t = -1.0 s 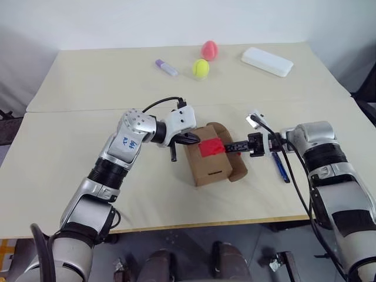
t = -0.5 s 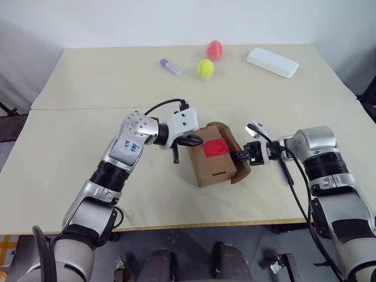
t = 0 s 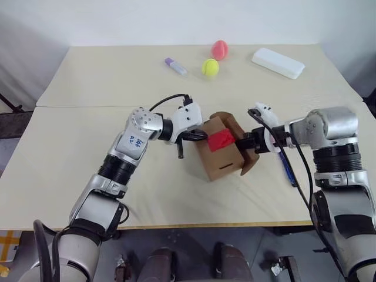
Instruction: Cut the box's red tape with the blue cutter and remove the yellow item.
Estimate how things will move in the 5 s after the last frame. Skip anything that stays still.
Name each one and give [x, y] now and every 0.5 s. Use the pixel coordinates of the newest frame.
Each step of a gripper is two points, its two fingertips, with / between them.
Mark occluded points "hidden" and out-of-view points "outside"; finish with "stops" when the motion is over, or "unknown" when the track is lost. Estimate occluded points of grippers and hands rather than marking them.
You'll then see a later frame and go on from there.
cardboard box with red tape: [225, 146] [222, 137] [218, 127] [217, 121] [223, 125] [227, 132] [224, 144] [224, 140] [230, 139] stops
left gripper: [208, 136]/[206, 134] [203, 132]/[201, 130] [198, 128]/[197, 126] [203, 119]/[201, 117] [214, 124]/[212, 122] [204, 133]/[203, 131] [186, 154]/[185, 152] [188, 152]/[185, 144] [179, 145]/[174, 126] [188, 141]/[183, 117] [220, 153]/[223, 126]
right gripper: [228, 147]/[227, 144] [225, 137]/[225, 134] [223, 127]/[223, 124] [221, 121]/[222, 117] [226, 124]/[227, 120] [236, 130]/[239, 127] [244, 142]/[246, 140] [241, 141]/[249, 135] [252, 133]/[271, 121] [262, 132]/[285, 117] [268, 147]/[288, 122]

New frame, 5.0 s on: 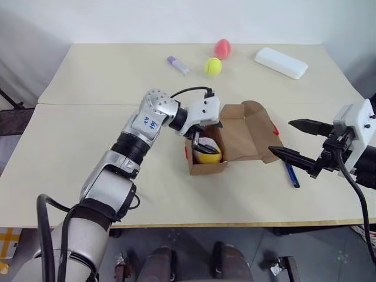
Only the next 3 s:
cardboard box with red tape: [230, 139] [234, 144] [230, 131] [226, 135] stops
yellow and white plush toy: [207, 152] [206, 152] [214, 132] [176, 80] [113, 120] [103, 110] [113, 80]
left gripper: [220, 153]/[223, 126] [210, 162]/[214, 141] [222, 136]/[217, 118] [186, 81]/[179, 73] [123, 122]/[117, 114] [121, 123]/[106, 107] [133, 159]/[118, 140]
right gripper: [268, 147]/[288, 122] [275, 147]/[301, 124] [277, 145]/[302, 121] [275, 143]/[297, 117] [260, 151]/[274, 123] [261, 152]/[274, 124] [273, 175]/[284, 149]

